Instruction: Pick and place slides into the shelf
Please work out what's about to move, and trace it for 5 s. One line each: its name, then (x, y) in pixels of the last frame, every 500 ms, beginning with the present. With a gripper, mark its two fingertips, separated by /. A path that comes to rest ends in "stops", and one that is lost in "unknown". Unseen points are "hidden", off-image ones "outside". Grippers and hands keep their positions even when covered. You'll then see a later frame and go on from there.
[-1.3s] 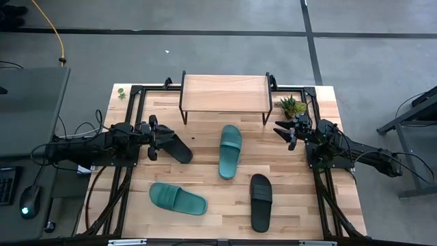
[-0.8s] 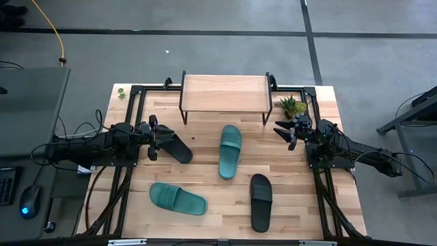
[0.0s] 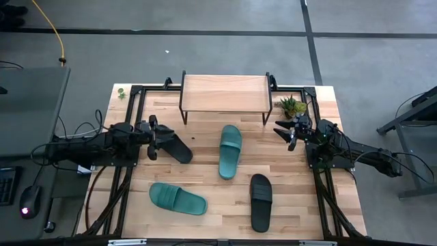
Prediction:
robot's left gripper: (174, 131)/(174, 138) (172, 127)/(173, 135) (172, 125)/(173, 131) (169, 123)/(170, 130) (164, 119)/(163, 126) (173, 120)/(173, 127) (172, 118)/(172, 125) (172, 116)/(173, 123) (169, 113)/(170, 120) stops
robot's right gripper: (273, 129)/(275, 123) (276, 122)/(278, 116) (276, 123)/(277, 117) (277, 122)/(279, 116) (283, 126)/(282, 118) (293, 133)/(290, 124) (272, 140)/(271, 130) (250, 153)/(252, 142) (244, 171)/(246, 160) (246, 188)/(248, 178) (250, 201)/(253, 191)

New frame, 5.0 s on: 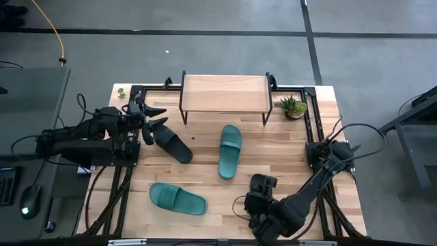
black slide sandal: (261, 203) (261, 203) (261, 203) (261, 203) (261, 203) (261, 203) (261, 203) (261, 204) (252, 185) (244, 167) (259, 131)
robot's right gripper: (249, 201)/(252, 191) (258, 211)/(262, 202) (262, 207)/(265, 199) (260, 205)/(263, 196) (259, 203)/(261, 194) (264, 195)/(267, 188) (269, 193)/(270, 190) (266, 189)/(266, 188) (257, 176)/(257, 176) (247, 151)/(247, 151) (265, 118)/(265, 118)

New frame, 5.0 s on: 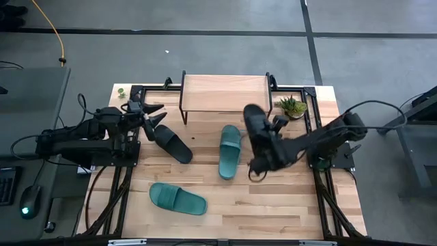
black slide sandal: (259, 133) (259, 107) (255, 97) (257, 98) (258, 96) stops
robot's right gripper: (264, 120)/(264, 120) (266, 95)/(266, 95) (260, 82)/(260, 82) (262, 86)/(262, 86) (262, 83)/(262, 83) (264, 81)/(264, 81) (264, 80)/(264, 80) (263, 82)/(265, 78) (260, 84)/(264, 77) (257, 87)/(262, 78) (257, 91)/(262, 82)

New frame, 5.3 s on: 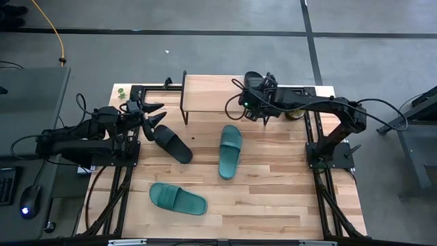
robot's left gripper: (165, 105)/(168, 112) (168, 112)/(169, 119) (170, 124)/(170, 131) (176, 132)/(176, 139) (180, 134)/(182, 141) (176, 132)/(179, 139) (176, 134)/(179, 141) (175, 139)/(178, 146) (174, 140)/(177, 146) (171, 137)/(174, 143) (169, 134)/(171, 140)
robot's right gripper: (252, 100)/(257, 91) (238, 120)/(244, 111) (232, 133)/(236, 123) (232, 132)/(236, 122) stops

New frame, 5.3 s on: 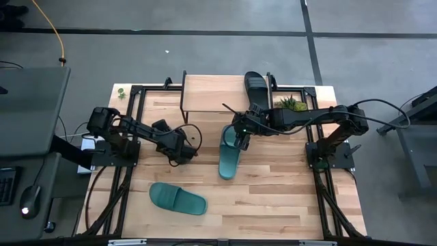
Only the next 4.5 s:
black slide sandal: (172, 144) (170, 144) (169, 145) (167, 143) (165, 137) (172, 135) (180, 133) (186, 135) (191, 136) (195, 136)
robot's left gripper: (165, 132)/(168, 138) (166, 134)/(167, 136) (165, 135)/(165, 135) (163, 131)/(163, 132) (161, 126)/(161, 126) (169, 122)/(169, 123) (176, 118)/(176, 119) (185, 121)/(186, 122) (192, 119)/(192, 120) (196, 121)/(196, 122)
robot's right gripper: (235, 132)/(239, 122) (235, 132)/(239, 122) (235, 132)/(239, 122) (235, 131)/(238, 121) (224, 144)/(223, 133) (221, 153)/(219, 142) (214, 153)/(212, 143) (205, 157)/(202, 148) (202, 159)/(200, 150) (200, 162)/(197, 153)

